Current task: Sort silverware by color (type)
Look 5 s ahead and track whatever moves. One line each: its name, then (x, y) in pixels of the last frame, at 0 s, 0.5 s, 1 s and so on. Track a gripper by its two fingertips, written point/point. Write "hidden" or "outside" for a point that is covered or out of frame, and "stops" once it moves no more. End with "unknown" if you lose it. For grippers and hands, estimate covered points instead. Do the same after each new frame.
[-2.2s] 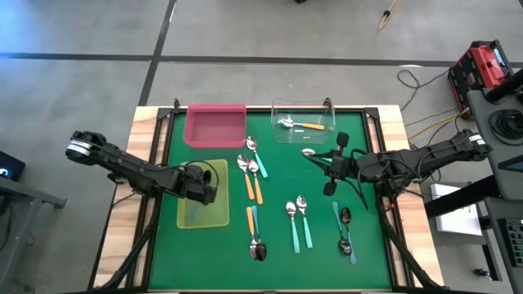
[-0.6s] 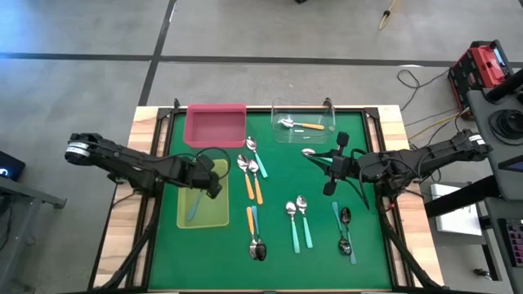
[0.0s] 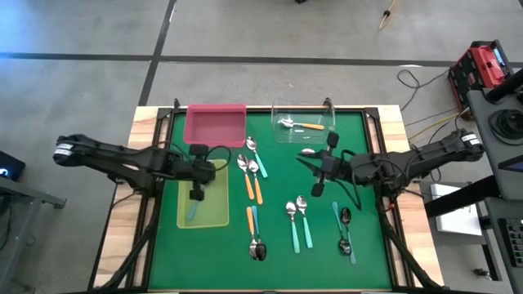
robot's left gripper: (214, 173)/(214, 173) (215, 174)/(215, 174) (212, 175)/(212, 175) (212, 173)/(212, 173) (211, 172)/(211, 172) (204, 171)/(204, 171) (220, 166)/(220, 166) (224, 152)/(224, 152) (214, 131)/(214, 131) (211, 131)/(211, 131) (209, 130)/(209, 130)
robot's right gripper: (296, 157)/(296, 155) (296, 154)/(297, 152) (297, 154)/(298, 151) (297, 154)/(298, 151) (297, 154)/(298, 151) (297, 154)/(298, 151) (297, 154)/(298, 152) (280, 155)/(281, 153) (276, 163)/(278, 162) (304, 173)/(305, 172) (315, 161)/(316, 160)

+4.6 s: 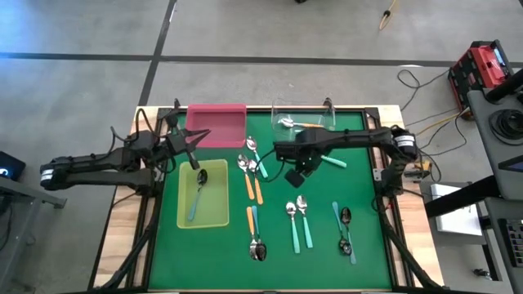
robot's right gripper: (307, 171)/(308, 169) (317, 160)/(318, 158) (324, 156)/(325, 154) (326, 160)/(328, 154) (334, 162)/(337, 154) (334, 161)/(337, 153) (330, 163)/(334, 155) (330, 162)/(335, 155) (327, 162)/(332, 155) (327, 162)/(331, 156) (325, 163)/(327, 160)

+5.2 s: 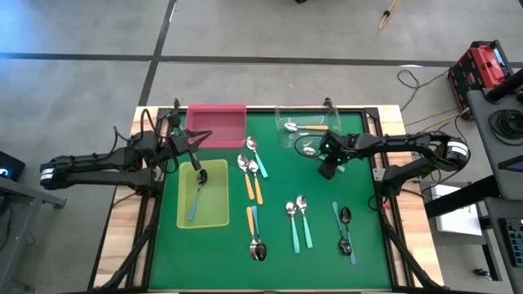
silver spoon with teal handle: (324, 160) (322, 162) (320, 164) (318, 163) (307, 162) (294, 160) (287, 161) (285, 165) (285, 168) (286, 172) (286, 175)
robot's left gripper: (212, 131)/(212, 131) (212, 131)/(212, 131) (212, 131)/(212, 131) (212, 131)/(212, 131) (212, 132)/(212, 132) (219, 150)/(219, 150) (230, 151)/(230, 151) (243, 152)/(243, 156) (251, 152)/(251, 165) (269, 154)/(267, 168) (272, 162)/(268, 176)
robot's right gripper: (324, 164)/(326, 161) (322, 166)/(324, 163) (324, 172)/(325, 170) (319, 169)/(320, 167) (311, 167)/(312, 165) (297, 165)/(297, 164) (290, 166)/(290, 164) (288, 169)/(288, 168) (288, 173)/(288, 171) (288, 178)/(288, 177) (289, 180)/(289, 179)

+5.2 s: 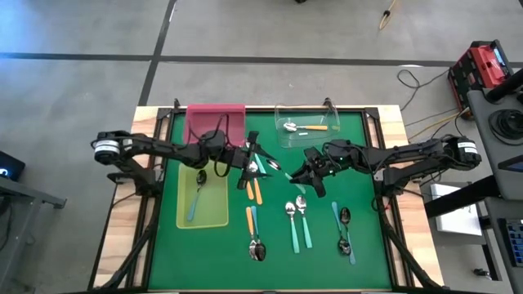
silver spoon with teal handle: (286, 176) (287, 178) (283, 180) (279, 171) (259, 131) (238, 108) (223, 96) (219, 100) (214, 105) (215, 112) (218, 114)
robot's left gripper: (276, 161)/(273, 175) (278, 168)/(276, 175) (277, 172)/(277, 173) (276, 165)/(276, 165) (245, 113)/(245, 113) (219, 86)/(219, 86) (221, 83)/(221, 83) (219, 79)/(219, 79) (210, 91)/(210, 91) (213, 101)/(213, 101) (213, 100)/(213, 100)
robot's right gripper: (289, 180)/(289, 179) (289, 182)/(289, 180) (289, 180)/(289, 180) (288, 177)/(288, 177) (291, 167)/(291, 166) (283, 162)/(283, 161) (276, 158)/(276, 158) stops

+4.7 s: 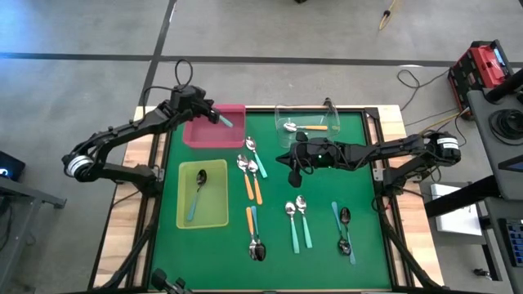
silver spoon with teal handle: (217, 115) (218, 115) (219, 116) (219, 117) (218, 118) (218, 118) (218, 118) (218, 118) (219, 126) (220, 132) (220, 133)
robot's left gripper: (212, 102)/(213, 102) (213, 101)/(214, 101) (214, 103)/(215, 103) (214, 103)/(215, 103) (210, 105)/(211, 105) (209, 106)/(210, 106) (209, 106)/(210, 106) (208, 105)/(209, 105) (207, 105)/(210, 106) (207, 104)/(212, 107) (221, 116)/(223, 119)

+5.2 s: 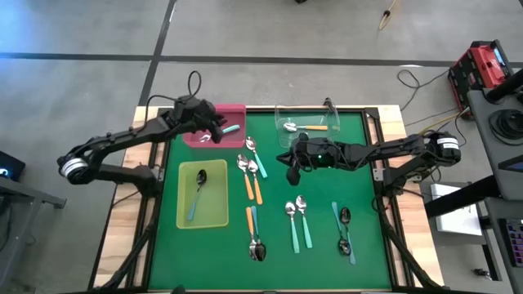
dark spoon with blue handle: (349, 234) (349, 234) (349, 234) (349, 234) (349, 234) (349, 234) (349, 234) (349, 234) (353, 233) (349, 224) (337, 211)
robot's left gripper: (225, 118)/(227, 121) (226, 124)/(227, 128) (219, 122)/(220, 126) stops
robot's right gripper: (276, 158)/(276, 158) (275, 159)/(275, 159) (296, 185)/(297, 185) (327, 212)/(327, 212) (347, 225)/(348, 225) (352, 233)/(353, 233) (346, 231)/(352, 228) (345, 231)/(353, 227) (348, 226)/(351, 225) (349, 224)/(350, 224) (348, 214)/(348, 213)

